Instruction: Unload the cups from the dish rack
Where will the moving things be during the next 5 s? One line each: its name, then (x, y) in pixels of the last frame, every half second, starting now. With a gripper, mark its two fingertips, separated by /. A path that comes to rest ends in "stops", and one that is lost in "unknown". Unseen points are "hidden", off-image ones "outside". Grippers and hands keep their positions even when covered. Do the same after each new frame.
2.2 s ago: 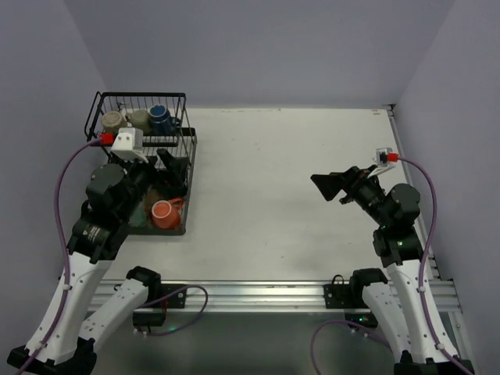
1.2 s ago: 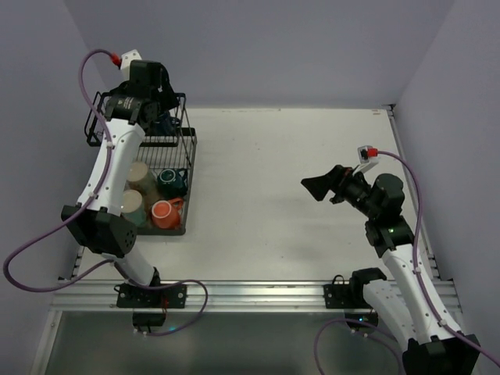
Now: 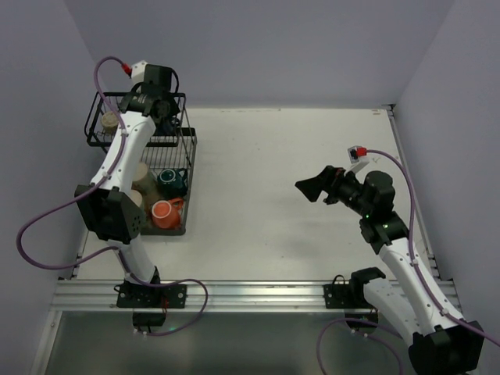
dark blue mug: (162, 120) (161, 117) (162, 111) (187, 123) (243, 154) (260, 167) (264, 171) (267, 171) (297, 150) (326, 162) (336, 166)
robot's left gripper: (152, 120)/(168, 111) (149, 118)/(167, 109) (142, 106)/(160, 95) (176, 122)/(193, 115) (234, 151)/(244, 152) (253, 161)/(260, 167) (257, 166)/(263, 173) (241, 157)/(256, 170) (188, 157)/(216, 164) (168, 179)/(198, 183) (167, 180)/(196, 183)
robot's right gripper: (297, 183)/(314, 182) (296, 183)/(314, 182) (295, 179)/(311, 178) (282, 171)/(292, 170) (277, 157)/(280, 163) (274, 162)/(273, 166) (270, 165)/(270, 165) (267, 169)/(267, 170) (294, 145)/(295, 145) (324, 162)/(325, 162) (327, 163)/(329, 163)

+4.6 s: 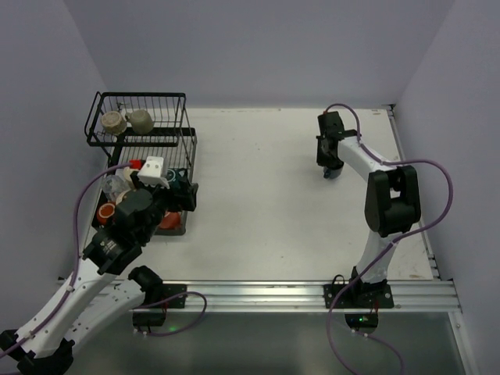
small gray-green cup: (140, 121) (140, 121) (140, 121) hidden hidden (140, 121) (140, 121) (140, 121) (162, 118) (210, 144) (232, 156)
robot's left gripper: (168, 180)/(197, 184) (167, 180)/(197, 183) (170, 179)/(199, 181) (165, 133)/(197, 131) (124, 104)/(151, 92) (130, 121)/(153, 111) (131, 125)/(154, 116) (133, 122)/(150, 115) (138, 110)/(155, 102) (214, 152)/(221, 149) (229, 155)/(232, 153)
robot's right gripper: (325, 164)/(326, 164) (328, 163)/(329, 163) (327, 160)/(333, 161) (321, 134)/(346, 139) (308, 147)/(330, 150) (303, 147)/(326, 150) (300, 148)/(322, 150) (298, 149)/(320, 151) (288, 151)/(307, 152) (262, 165)/(266, 163) (244, 170)/(247, 165)

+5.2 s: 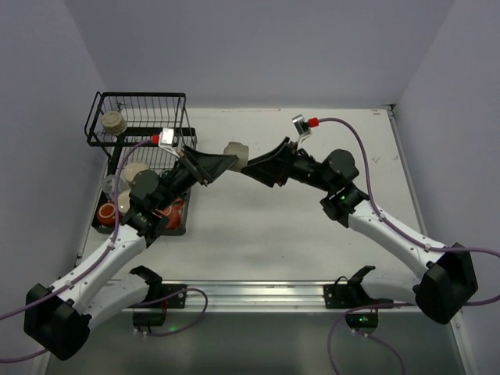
small gray-green cup: (236, 156) (243, 160) (256, 167) (299, 153) (307, 164) (309, 169) (308, 170) (308, 170) hidden hidden hidden
robot's left gripper: (233, 158)/(236, 156) (240, 162)/(242, 158) (208, 150)/(227, 149) (177, 176)/(205, 179) (170, 176)/(198, 180) (170, 176)/(198, 180) (169, 176)/(197, 180) (158, 154)/(189, 152) (116, 101)/(146, 89) (101, 124)/(124, 111) (104, 127)/(128, 115)
robot's right gripper: (242, 170)/(244, 165) (237, 170)/(237, 169) (249, 175)/(250, 175) (291, 158)/(292, 157) (301, 167)/(302, 167) (301, 171)/(302, 171) (299, 172)/(304, 171) (285, 159)/(307, 157) (276, 174)/(295, 172) (274, 170)/(293, 168) (273, 172)/(291, 169)

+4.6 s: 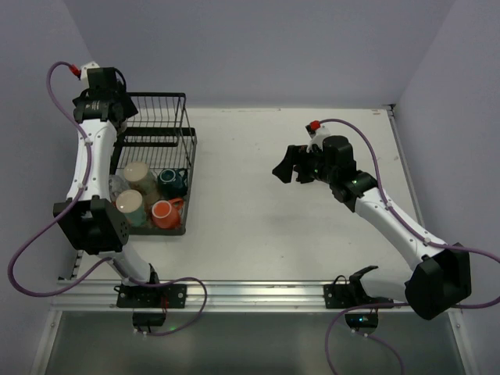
speckled beige cup: (113, 122) hidden hidden hidden hidden (189, 123) (216, 147) (247, 174) (255, 181) (256, 174) (264, 166)
robot's left gripper: (101, 124)/(125, 112) (104, 127)/(128, 115) (105, 125)/(124, 116) (104, 124)/(122, 116) (108, 121)/(127, 111) (124, 112)/(142, 102) (205, 146)/(215, 144) (237, 170)/(243, 175) (248, 177)/(254, 184) (212, 168)/(231, 176) (169, 175)/(199, 177)
robot's right gripper: (274, 171)/(293, 168) (273, 172)/(291, 169) (272, 172)/(291, 170) (272, 173)/(291, 170) (271, 174)/(290, 171) (270, 175)/(287, 172) (270, 171)/(276, 169) (258, 176)/(259, 176) (253, 178)/(253, 178) (249, 175)/(249, 175) (254, 164)/(255, 164)

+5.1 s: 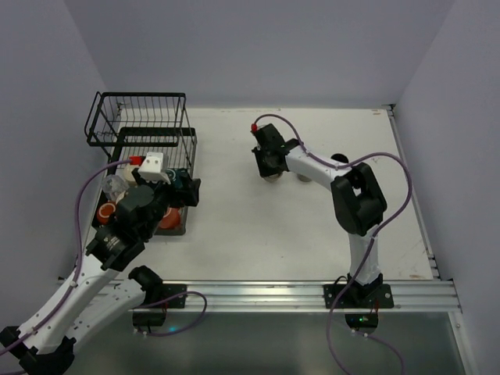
large orange mug: (166, 214) (166, 214) (166, 214) (166, 214) hidden hidden hidden hidden (180, 190) (225, 183) (247, 177)
robot's left gripper: (170, 177)/(200, 179) (172, 178)/(201, 181) (166, 184)/(195, 183) (156, 207)/(183, 198) (150, 221)/(175, 207) (150, 218)/(174, 205) (153, 218)/(176, 207) (154, 213)/(175, 204) (161, 193)/(182, 184) (213, 180)/(227, 175) (240, 172)/(248, 171)
robot's right gripper: (263, 173)/(264, 173) (270, 172)/(271, 171) (259, 171)/(280, 165) (258, 176)/(281, 170) (254, 178)/(276, 173) (253, 177)/(275, 172) (252, 178)/(274, 172) (249, 179)/(269, 174) (248, 175)/(264, 171) (263, 194)/(269, 190) (256, 195)/(258, 191)

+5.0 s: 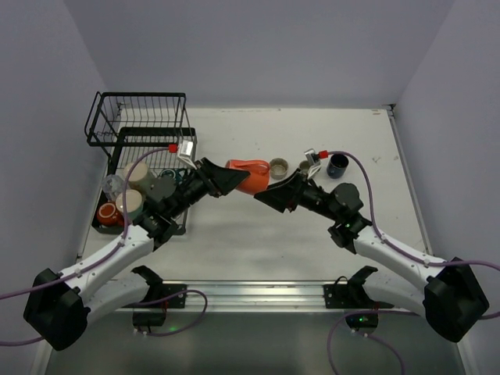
large orange mug: (248, 177) (251, 180) (255, 177) (253, 156) (252, 159) (252, 167) stops
robot's left gripper: (241, 173)/(249, 172) (246, 176)/(251, 176) (220, 177)/(237, 180) (164, 185)/(192, 186) (159, 188)/(188, 189) (156, 186)/(185, 186) (147, 188)/(176, 184) (124, 200)/(153, 185) (122, 209)/(150, 193) (116, 210)/(141, 193) (120, 213)/(145, 196)
robot's right gripper: (255, 195)/(258, 191) (250, 186)/(250, 185) (251, 184)/(252, 183) (246, 157)/(248, 157) (244, 163)/(245, 162) (244, 171)/(245, 170) (232, 171)/(252, 162) (233, 161)/(256, 150) (236, 170)/(257, 158) stops

